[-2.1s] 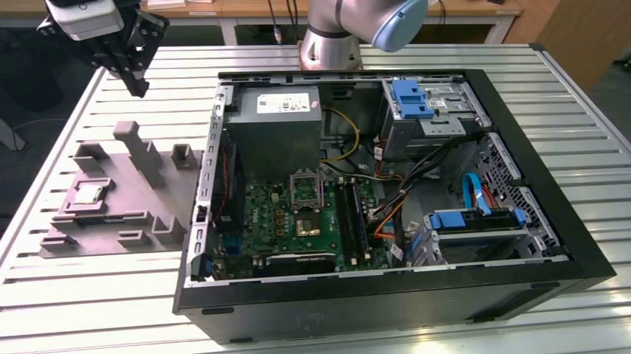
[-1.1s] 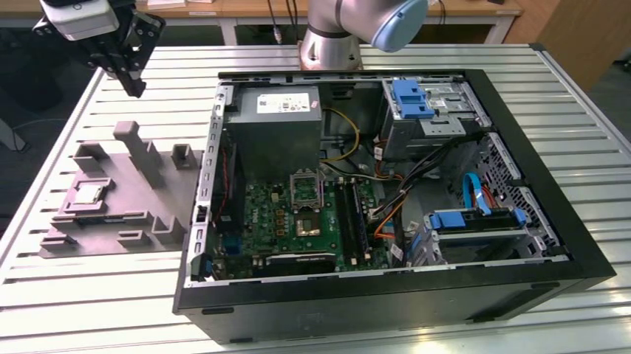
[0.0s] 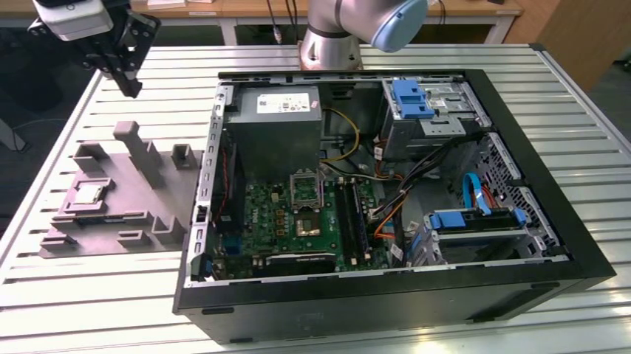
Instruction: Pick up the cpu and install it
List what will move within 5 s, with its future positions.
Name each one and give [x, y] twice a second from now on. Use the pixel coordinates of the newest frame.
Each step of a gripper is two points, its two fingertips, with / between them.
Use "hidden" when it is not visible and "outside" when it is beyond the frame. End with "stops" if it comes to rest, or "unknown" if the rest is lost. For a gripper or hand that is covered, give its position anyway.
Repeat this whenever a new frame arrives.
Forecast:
gripper: [135, 97]/[134, 97] [133, 97]/[132, 97] [131, 98]/[130, 98] [129, 98]/[128, 98] [127, 98]/[126, 98] [122, 98]/[121, 98] [117, 98]/[116, 98] stops

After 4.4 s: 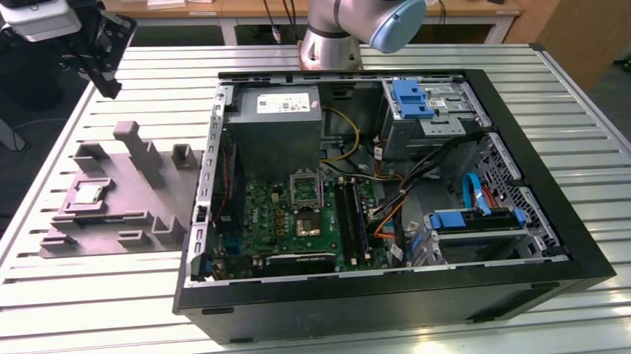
gripper: [114, 98]/[114, 98] [113, 98]/[113, 98] [112, 99]/[112, 99] [111, 99]/[111, 99] [110, 99]/[110, 99] [109, 99]/[109, 99] [108, 99]/[107, 99] [107, 99]/[106, 99] [104, 99]/[104, 99] [102, 99]/[102, 99] [98, 100]/[98, 100]

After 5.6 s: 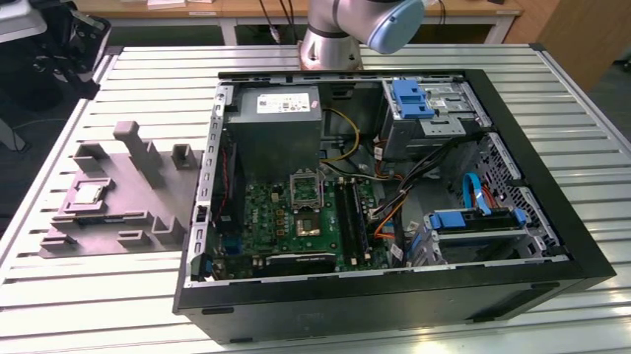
gripper: [92, 100]/[91, 100] [85, 100]/[85, 101] [75, 101]/[75, 101] [64, 102]/[64, 102] [61, 102]/[60, 102] [59, 102]/[58, 102] [47, 101]/[47, 101] [32, 101]/[32, 101] [20, 101]/[20, 101] [9, 102]/[8, 102] [3, 102]/[2, 102]

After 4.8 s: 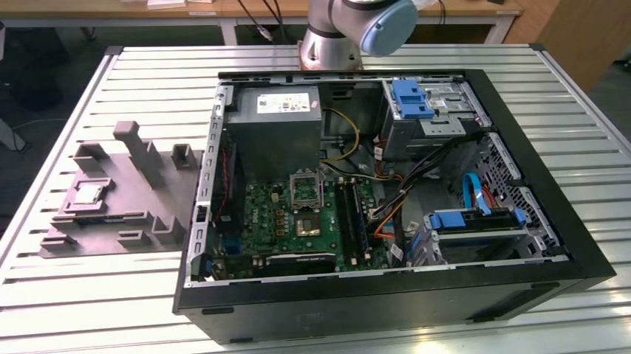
gripper: [3, 102]/[3, 102] [1, 102]/[1, 102] [1, 102]/[0, 102] [1, 102]/[0, 102] [8, 102]/outside [14, 102]/outside [20, 102]/outside [20, 102]/outside stops

